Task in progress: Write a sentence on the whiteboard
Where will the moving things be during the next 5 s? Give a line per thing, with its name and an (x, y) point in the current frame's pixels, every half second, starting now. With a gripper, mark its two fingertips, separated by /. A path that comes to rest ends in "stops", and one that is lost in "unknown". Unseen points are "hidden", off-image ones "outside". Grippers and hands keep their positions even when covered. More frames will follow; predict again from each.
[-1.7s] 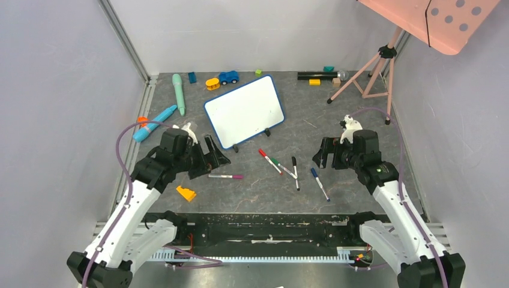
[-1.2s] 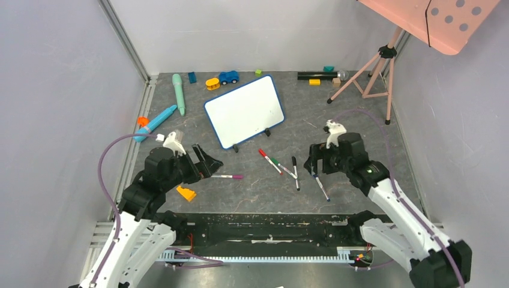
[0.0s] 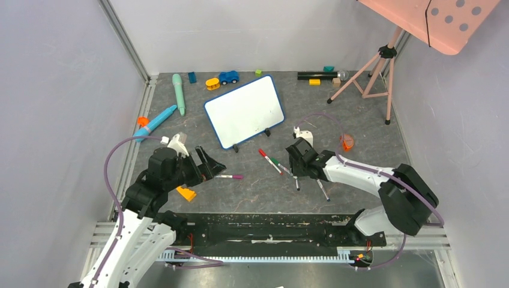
black marker: (296, 174) (293, 168) (274, 158) (258, 154) (255, 155) (256, 153) (258, 132) (261, 130) stops
black marker cap: hidden hidden (254, 138) (249, 140) (245, 142) (245, 139) (245, 120) (247, 119) stops
robot's left gripper: (208, 173)/(224, 166) (209, 173)/(226, 166) (230, 147)/(243, 141) (242, 138)/(249, 133) (246, 138)/(250, 135) (249, 136)/(249, 136) (248, 114)/(248, 113) (249, 111)/(249, 111) stops
robot's right gripper: (293, 170)/(302, 169) (295, 171)/(295, 171) (273, 148)/(273, 148) (255, 151)/(255, 151) (250, 150)/(251, 150) (247, 150)/(258, 141) (264, 131)/(266, 133) (260, 128)/(260, 129) (259, 124)/(259, 125) stops

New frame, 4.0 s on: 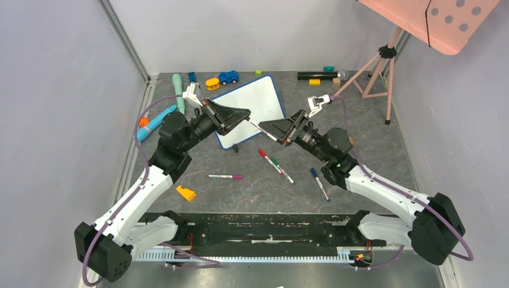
black marker: (262, 130) (263, 131) (264, 132) (268, 140) (296, 145) (329, 146) (335, 149) (332, 148) (326, 144) (311, 94) (296, 90)
black marker cap: (247, 119) (248, 119) (249, 120) (233, 110) (252, 127) (271, 143) (282, 161) (294, 156) stops
robot's left gripper: (249, 111)/(249, 111) (250, 110)/(250, 110) (251, 109)/(251, 109) (233, 103)/(233, 103) (252, 121)/(252, 120) (272, 141)/(273, 141) (282, 160)/(283, 160) (273, 159)/(289, 153) (233, 151)/(249, 147) (198, 144)/(212, 135) (197, 126)/(209, 119)
robot's right gripper: (259, 123)/(259, 125) (259, 123)/(259, 124) (257, 124)/(257, 124) (269, 142)/(269, 142) (295, 146)/(295, 146) (326, 144)/(327, 144) (331, 146)/(332, 147) (328, 145)/(329, 145) (316, 141)/(317, 142) (303, 91)/(304, 91) (287, 89)/(288, 90)

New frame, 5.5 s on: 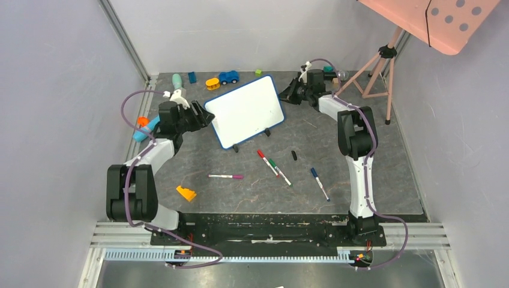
blue-framed whiteboard: (244, 112) (244, 112) (250, 113) (261, 116) (267, 119) (258, 121) stops
black marker: (292, 96) (295, 103) (300, 107) (310, 110) (316, 113) (309, 115) (311, 114) (315, 113) (322, 110) (318, 109) (310, 108)
robot's left gripper: (203, 119)/(213, 116) (213, 114)/(219, 113) (220, 111)/(224, 111) (238, 113)/(241, 114) (237, 114)/(241, 115) (231, 117)/(241, 118) (228, 117)/(239, 118) (234, 118)/(244, 120) (223, 120)/(237, 119) (204, 121)/(220, 115) (213, 111)/(225, 102)
robot's right gripper: (278, 98)/(278, 98) (278, 106)/(279, 106) (283, 110)/(284, 110) (299, 112)/(300, 112) (301, 114)/(302, 115) (293, 119)/(293, 119) (301, 115)/(302, 115) (306, 114)/(307, 115) (313, 112)/(314, 112) (323, 108)/(324, 108) (309, 105)/(310, 105)

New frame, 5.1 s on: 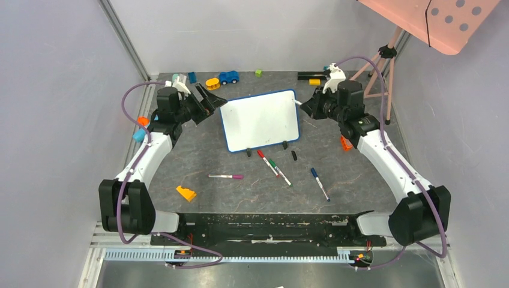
black marker: (308, 108) (309, 115) (309, 111) (306, 107) (301, 104) (298, 102) (295, 101) (295, 103) (294, 105) (294, 104) (293, 100)
robot's left gripper: (213, 111)/(225, 101) (199, 110)/(214, 100) (201, 111)/(214, 101) (203, 103)/(214, 98) (203, 106)/(215, 103) (211, 102)/(218, 98) (213, 104)/(219, 101) (216, 107)/(221, 107) (220, 109)/(221, 108) (222, 127)/(222, 122) (220, 121)/(219, 118)
robot's right gripper: (303, 106)/(304, 106) (305, 113)/(306, 113) (304, 108)/(305, 108) (298, 105)/(299, 105) (295, 99)/(296, 99) (295, 100)/(296, 100) (290, 100)/(291, 100) (291, 103)/(292, 102) (290, 103)/(291, 103) (290, 102)/(291, 102) (289, 97)/(290, 97)

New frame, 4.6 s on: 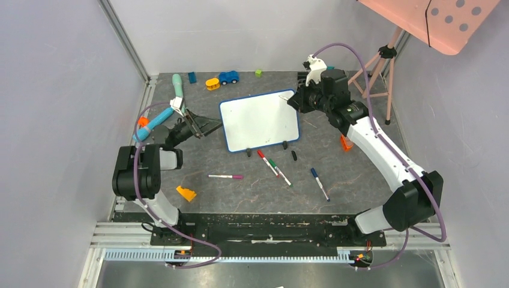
black marker: (294, 103) (293, 99) (292, 96) (291, 95) (280, 102) (274, 105) (270, 107) (271, 106) stops
robot's left gripper: (222, 123)/(221, 120) (219, 119)/(219, 117) (220, 113)/(221, 111) (223, 117)/(224, 116) (227, 121)/(227, 121) (227, 121)/(227, 121) (227, 123)/(228, 123) (227, 124)/(227, 124) stops
robot's right gripper: (290, 101)/(291, 100) (289, 96)/(290, 96) (287, 95)/(288, 94) (286, 94)/(287, 94) (277, 99)/(278, 98) (271, 100)/(273, 100) (265, 105)/(266, 104) (267, 103)/(268, 103) stops

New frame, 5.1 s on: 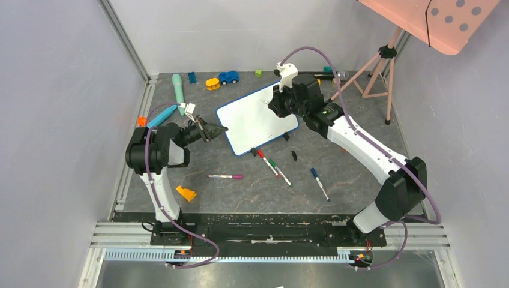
blue-framed whiteboard: (258, 119) (258, 119) (258, 119) (258, 118) (263, 119) (266, 122) (270, 124) stops
black marker: (275, 106) (275, 107) (262, 110) (248, 112) (250, 111) (252, 113) stops
robot's left gripper: (228, 128)/(228, 128) (228, 128)/(228, 128) (228, 129)/(229, 129) (229, 128)/(229, 128) (240, 129)/(240, 129) stops
robot's right gripper: (270, 104)/(271, 104) (270, 106)/(271, 105) (258, 108)/(259, 107) (241, 110)/(242, 110) (258, 106)/(259, 105) (258, 108)/(259, 108) (250, 114)/(251, 114) stops

